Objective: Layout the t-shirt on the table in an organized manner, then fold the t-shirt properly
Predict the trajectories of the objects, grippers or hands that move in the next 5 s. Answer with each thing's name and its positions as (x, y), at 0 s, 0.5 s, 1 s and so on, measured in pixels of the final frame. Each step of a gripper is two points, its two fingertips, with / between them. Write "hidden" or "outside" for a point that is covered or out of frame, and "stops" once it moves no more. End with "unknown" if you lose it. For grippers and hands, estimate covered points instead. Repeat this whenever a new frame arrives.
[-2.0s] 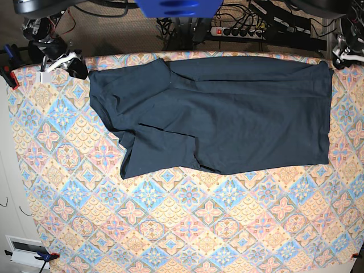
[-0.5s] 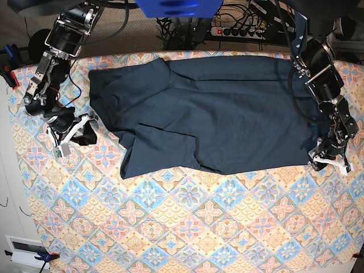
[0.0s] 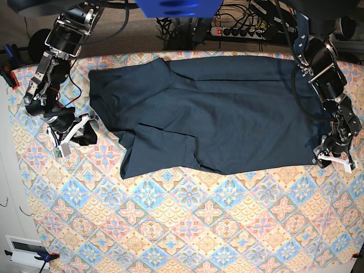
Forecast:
dark blue t-shirt: (216, 114) (216, 114) (216, 114) (216, 114) (215, 113) (214, 113) (213, 114) (204, 118) (194, 120) (194, 114) (194, 107)
robot's left gripper: (331, 153)/(319, 161) (330, 144)/(317, 152) (317, 148)/(316, 149) (317, 145)/(317, 145) (319, 137)/(318, 137) (319, 136)/(318, 137) (319, 136)/(318, 137) (319, 143)/(318, 143) (321, 145)/(320, 145) (319, 136)/(319, 136) (320, 125)/(320, 125)
robot's right gripper: (96, 135)/(90, 136) (96, 135)/(90, 136) (96, 135)/(90, 136) (105, 149)/(96, 153) (123, 161)/(112, 166) (130, 166)/(119, 170) (125, 163)/(123, 164) (103, 179)/(102, 179) (88, 181)/(88, 181) (90, 150)/(90, 150) (82, 137)/(81, 137)

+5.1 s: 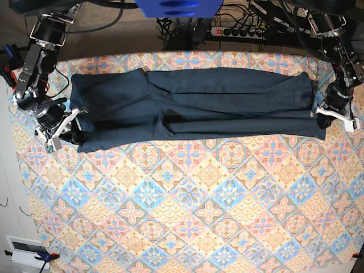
dark blue t-shirt: (195, 106) (192, 102) (188, 100) (186, 100) (186, 100) (185, 101) (187, 104) (190, 106) stops
robot's left gripper: (320, 123)/(320, 123) (318, 103)/(318, 104) (306, 98)/(306, 98) (327, 95)/(315, 99) (287, 127)/(274, 125) (291, 122)/(280, 121) (323, 122)/(323, 122) (324, 116)/(318, 118) (334, 101)/(317, 108) (318, 100)/(302, 106) (313, 101)/(297, 106)
robot's right gripper: (81, 136)/(81, 136) (78, 125)/(77, 125) (75, 111)/(75, 111) (74, 111)/(74, 111) (74, 111)/(74, 112) (75, 111)/(74, 111) (75, 112)/(75, 112) (81, 110)/(80, 110) (87, 126)/(86, 126) (86, 124)/(85, 124) (73, 119)/(63, 122)

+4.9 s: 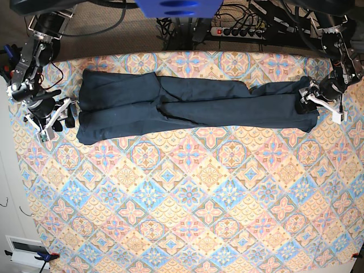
dark blue t-shirt: (191, 106) (191, 106) (196, 105) (195, 105) (195, 105) (195, 105) (219, 103) (215, 103) (204, 104) (196, 105) (197, 104)
robot's left gripper: (313, 101)/(297, 107) (306, 103)/(305, 104) (315, 97)/(304, 101) (337, 97)/(320, 106) (316, 97)/(297, 103) (298, 96)/(291, 97) (331, 100)/(329, 101) (294, 98)/(292, 98) (255, 101)/(252, 102) (244, 102)/(234, 101) (292, 104)/(280, 105)
robot's right gripper: (73, 120)/(63, 123) (80, 121)/(69, 124) (80, 121)/(70, 124) (80, 116)/(70, 119) (81, 116)/(70, 118) (80, 120)/(70, 123) (81, 111)/(70, 114) (81, 113)/(71, 117) (80, 114)/(70, 118) stops

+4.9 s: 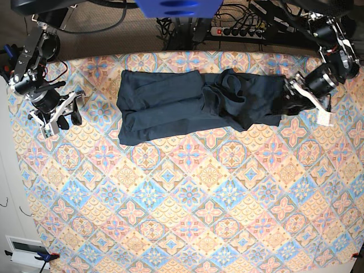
dark blue t-shirt: (198, 104) (193, 104) (191, 104) (189, 104) (188, 104) (190, 104) (191, 104) (192, 104) (195, 104) (173, 117) (178, 121)
robot's left gripper: (283, 108)/(271, 106) (260, 104)/(246, 103) (268, 105)/(254, 102) (235, 109)/(221, 104) (205, 111)/(192, 105) (259, 130)/(249, 129) (267, 129)/(256, 128) (267, 129)/(257, 128) (267, 128)/(256, 128) (272, 119)/(259, 118) (267, 114)/(258, 114)
robot's right gripper: (80, 117)/(69, 121) (80, 117)/(70, 120) (102, 99)/(92, 105) (116, 99)/(107, 102) (120, 99)/(111, 102) (125, 98)/(115, 101) (145, 106)/(136, 108) (150, 106)/(142, 107) (150, 105)/(149, 105) (117, 135)/(116, 135) (138, 133)/(136, 133)

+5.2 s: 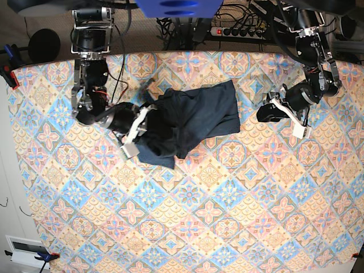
dark blue t-shirt: (187, 121) (206, 121) (215, 117) (224, 112) (224, 110) (221, 108) (221, 107) (221, 107) (222, 107) (222, 105) (217, 119)
robot's left gripper: (267, 114)/(259, 114) (267, 113)/(258, 113) (260, 111)/(251, 110) (260, 109)/(251, 108) (257, 98)/(248, 95) (238, 103)/(229, 100) (252, 90)/(242, 86) (236, 94)/(226, 88) (227, 80)/(221, 76) (234, 81)/(234, 80) (237, 113)/(237, 113)
robot's right gripper: (169, 129)/(167, 130) (205, 130)/(204, 132) (232, 96)/(229, 104) (234, 109)/(230, 122) (225, 136)/(217, 148) (203, 124)/(200, 128) (188, 124)/(185, 128) (178, 145)/(174, 149) (222, 156)/(220, 160) (212, 136)/(212, 137) (178, 131)/(178, 132)

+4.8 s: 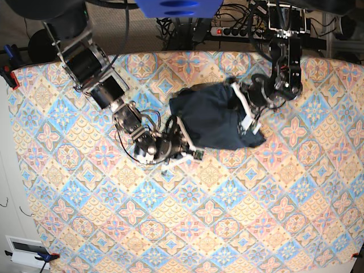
dark blue t-shirt: (217, 116) (216, 124) (215, 127) (215, 127) (216, 126) (217, 126) (217, 127) (216, 127) (216, 127) (217, 126) (202, 125)
robot's left gripper: (236, 101)/(236, 100) (237, 129)/(236, 129) (263, 106)/(262, 106) (257, 105)/(256, 105) (227, 113)/(226, 112) (224, 100)/(224, 100) (225, 100)/(225, 100) (246, 102)/(246, 101) (270, 99)/(269, 99) (261, 115)/(261, 115) (235, 144)/(235, 144)
robot's right gripper: (184, 139)/(184, 140) (168, 133)/(168, 134) (160, 143)/(159, 145) (166, 143)/(165, 144) (171, 144)/(171, 145) (180, 146)/(179, 148) (182, 128)/(181, 129) (163, 140)/(162, 141) (159, 151)/(158, 152) (170, 140)/(169, 141) (157, 116)/(156, 117)

